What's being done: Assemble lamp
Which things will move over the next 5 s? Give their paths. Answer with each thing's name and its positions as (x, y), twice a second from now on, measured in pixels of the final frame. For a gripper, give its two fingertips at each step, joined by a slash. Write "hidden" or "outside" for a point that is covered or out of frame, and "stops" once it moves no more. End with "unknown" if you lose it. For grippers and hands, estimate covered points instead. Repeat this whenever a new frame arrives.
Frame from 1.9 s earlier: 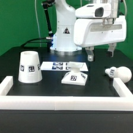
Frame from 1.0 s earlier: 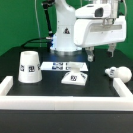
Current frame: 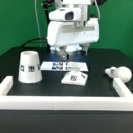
white square lamp base: (75, 75) (75, 75) (75, 75) (75, 75) (75, 75) (75, 75) (75, 74) (81, 78) (89, 83) (95, 85) (104, 89)
gripper: (67, 59)/(82, 56) (63, 58)/(83, 57) (64, 58)/(85, 58) (65, 61)/(84, 62) (65, 65)/(85, 66) (67, 67)/(83, 68) (68, 67)/(83, 67) (73, 70)/(89, 70) (83, 77)/(100, 76) (86, 77)/(103, 76) (97, 83)/(115, 81)

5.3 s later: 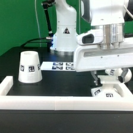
gripper: (101, 84)/(119, 83) (101, 86)/(120, 84) (97, 78)/(120, 76) (100, 67)/(122, 65) (104, 67)/(124, 64) (111, 67)/(121, 64) (114, 67)/(124, 64) (122, 68)/(131, 64) (123, 67)/(132, 62) (118, 64)/(128, 59) (115, 65)/(126, 59)

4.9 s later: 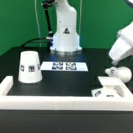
white light bulb: (120, 74) (120, 74) (120, 74) (120, 74) (120, 74) (120, 74) (120, 73) (117, 67) (111, 57) (108, 55) (102, 52)
gripper: (116, 64)/(127, 58) (113, 68)/(125, 62) (113, 68)/(125, 64) (112, 68)/(125, 64) (116, 73)/(128, 69) (116, 78)/(129, 73) (116, 78)/(126, 74) (112, 73)/(123, 69) (104, 58)/(116, 54) (101, 61)/(114, 57) (94, 53)/(108, 50)

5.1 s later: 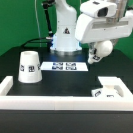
white light bulb: (101, 51) (102, 52) (101, 51) (107, 48) (105, 51) (111, 50) (115, 51) (116, 55) (114, 57) (114, 60) (114, 62)
gripper: (94, 53)/(108, 51) (95, 53)/(110, 51) (94, 52)/(109, 50) (99, 48)/(115, 46) (97, 50)/(113, 49) (105, 49)/(122, 48) (108, 52)/(125, 51) (108, 55)/(125, 54) (106, 57)/(123, 55) (107, 60)/(123, 58) (106, 63)/(123, 61)

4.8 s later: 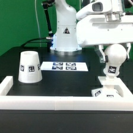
white light bulb: (114, 62) (114, 63) (112, 64) (112, 64) stops
gripper: (107, 62)/(123, 61) (106, 63)/(123, 61) (104, 63)/(120, 63) (102, 63)/(121, 63) (102, 52)/(122, 52) (104, 52)/(124, 52) (106, 57)/(125, 54) (105, 60)/(124, 55) (107, 60)/(122, 56) (106, 60)/(121, 56) (103, 59)/(123, 57)

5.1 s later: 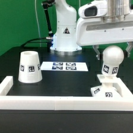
white square lamp base: (107, 89) (105, 88) (104, 88) (106, 88) (107, 88) (107, 89) (107, 89) (107, 89) (107, 90) (108, 91) (108, 91)
white light bulb: (112, 63) (110, 63) (108, 63) (110, 63) (112, 62) (106, 63) (110, 63) (110, 63) (109, 64) (109, 64) (109, 65)
gripper: (103, 59)/(123, 57) (103, 58)/(124, 58) (101, 56)/(118, 58) (107, 55)/(120, 59) (111, 55)/(121, 59) (110, 55)/(124, 60) (103, 58)/(122, 61) (105, 56)/(130, 56) (105, 58)/(129, 55) (102, 61)/(119, 56) (102, 62)/(113, 57)

